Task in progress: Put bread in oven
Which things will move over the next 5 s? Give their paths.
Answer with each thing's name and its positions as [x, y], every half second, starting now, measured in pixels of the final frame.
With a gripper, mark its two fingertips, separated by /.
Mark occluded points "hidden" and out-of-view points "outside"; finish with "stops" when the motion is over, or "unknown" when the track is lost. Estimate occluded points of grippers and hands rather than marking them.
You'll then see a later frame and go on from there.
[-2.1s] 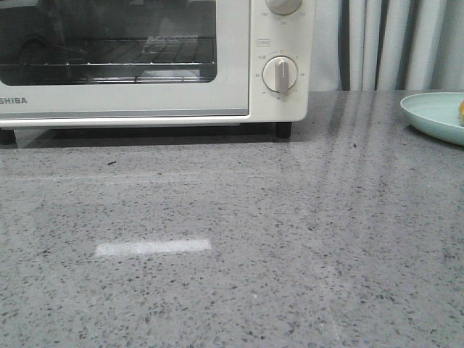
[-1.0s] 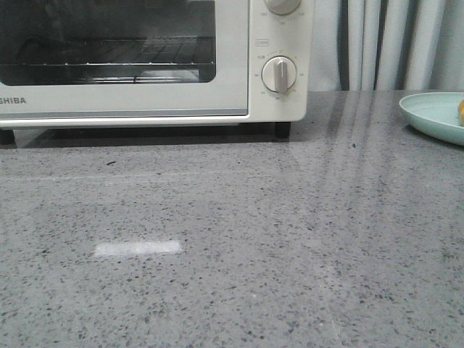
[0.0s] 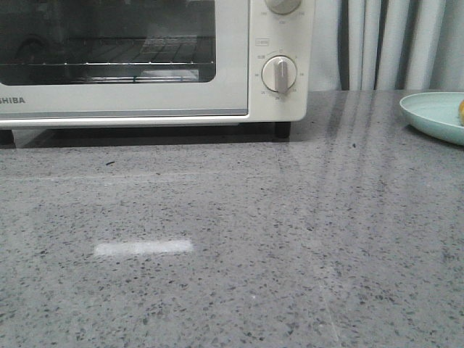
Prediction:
oven door with glass window: [120, 55] [120, 55] [120, 55] [120, 60] [122, 97] [120, 156] stops
golden croissant bread: [462, 112] [462, 112] [462, 112] [462, 112] [462, 112] [462, 112] [462, 112] [462, 112] hidden [65, 23] [91, 27]
right gripper: outside outside outside outside outside outside outside outside outside [29, 4]/[88, 40] [65, 19]/[117, 47]

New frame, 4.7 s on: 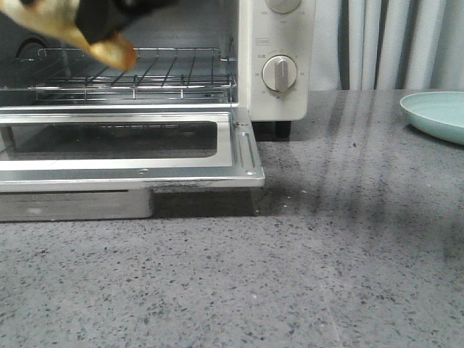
golden croissant bread: [65, 23] [108, 30] [116, 45] [115, 52] stops
right gripper: [29, 4]/[88, 40] [88, 30]/[136, 52] [105, 61]/[176, 51] outside outside outside outside outside outside outside outside

